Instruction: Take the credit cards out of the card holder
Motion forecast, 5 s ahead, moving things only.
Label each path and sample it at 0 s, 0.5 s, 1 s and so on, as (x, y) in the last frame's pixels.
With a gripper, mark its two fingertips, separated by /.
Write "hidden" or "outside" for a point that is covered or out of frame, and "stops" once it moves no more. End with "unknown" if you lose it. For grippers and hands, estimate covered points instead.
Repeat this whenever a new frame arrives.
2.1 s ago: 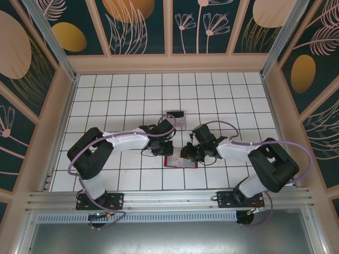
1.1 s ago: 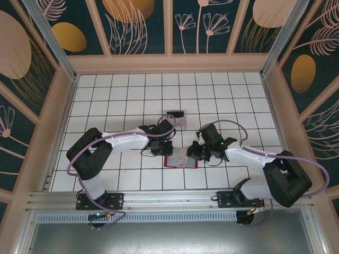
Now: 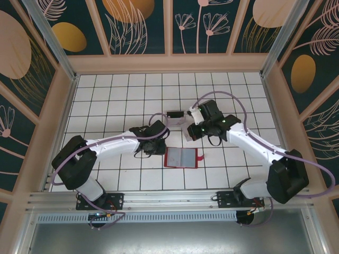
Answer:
pale pink credit card: (188, 131) (182, 123) (176, 120) (176, 122) stops
robot's left gripper: (159, 150)/(163, 150) (156, 153)/(160, 153) (152, 153)/(156, 153) (152, 153)/(155, 153) (151, 153)/(155, 152) (150, 154)/(154, 153) (150, 154)/(153, 154) (150, 154)/(153, 153) (151, 152)/(154, 152) (154, 148)/(157, 148) (152, 144)/(155, 143)
robot's right gripper: (190, 131)/(190, 131) (187, 122)/(187, 122) (183, 114)/(183, 114) (177, 116)/(177, 116) (177, 119)/(177, 119) (176, 120)/(176, 120) (175, 119)/(175, 116) (174, 114)/(175, 111) (177, 111)/(178, 111) (177, 121)/(179, 122) (170, 145)/(172, 145)

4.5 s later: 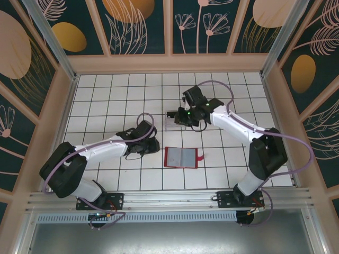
robot's left gripper: (154, 148)/(157, 147) (152, 144)/(155, 143) (152, 143)/(155, 142) (152, 143)/(156, 142) (153, 143)/(157, 142) (155, 142)/(159, 141) (156, 142)/(159, 142) (158, 142)/(161, 141) (169, 147)/(173, 147) (174, 152)/(175, 152) (172, 155)/(172, 155)
robot's right gripper: (177, 122)/(179, 122) (170, 145)/(172, 145) (165, 152)/(167, 152) (166, 156)/(170, 156) (167, 156)/(173, 157) (175, 157)/(182, 158) (181, 157)/(188, 156) (190, 157)/(199, 156) (194, 155)/(201, 155) (181, 154)/(185, 155) (180, 156)/(183, 157)

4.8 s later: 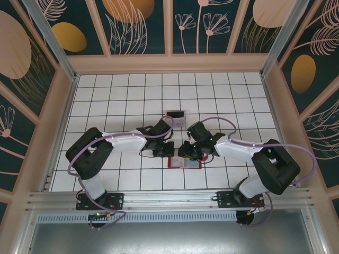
robot's right gripper: (180, 155)/(183, 157) (180, 157)/(184, 158) (183, 157)/(186, 158) (186, 159)/(189, 159) (184, 158)/(187, 159) (184, 158)/(187, 159) (187, 159)/(187, 159) (184, 157)/(187, 159) stops

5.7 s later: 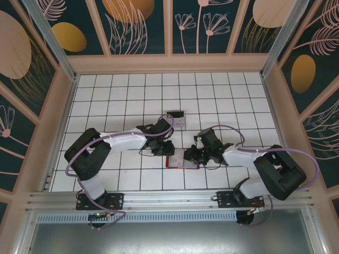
pale pink credit card: (177, 158) (177, 158) (177, 158) (178, 158) (182, 157) (184, 151) (186, 141) (186, 131) (181, 122) (176, 120) (176, 122)
robot's left gripper: (169, 154)/(172, 154) (167, 155)/(171, 155) (167, 155)/(170, 155) (167, 155)/(170, 155) (167, 155)/(170, 155) (167, 155)/(170, 155) (167, 151)/(171, 151) (162, 150)/(166, 150) (149, 150)/(153, 149) (146, 149)/(150, 148) (145, 151)/(150, 150)
robot's right gripper: (184, 158)/(186, 159) (183, 158)/(185, 159) (182, 158)/(184, 159) (183, 158)/(184, 158) (187, 157)/(188, 157) (192, 156)/(192, 156) (193, 148)/(193, 148) (190, 132)/(190, 132) (185, 120)/(185, 120) (181, 115)/(181, 115) (179, 117)/(179, 117)

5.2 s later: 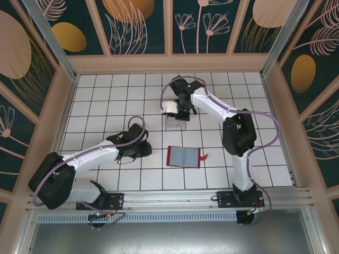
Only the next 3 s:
robot's left gripper: (145, 151)/(149, 151) (145, 152)/(149, 151) (145, 149)/(150, 148) (130, 133)/(148, 129) (97, 123)/(115, 117) (85, 124)/(103, 117) (88, 117)/(107, 113)
robot's right gripper: (178, 118)/(178, 118) (177, 123)/(177, 121) (178, 116)/(179, 110) (192, 119)/(203, 104) (227, 119)/(246, 119) (231, 114)/(249, 118) (230, 113)/(248, 116)

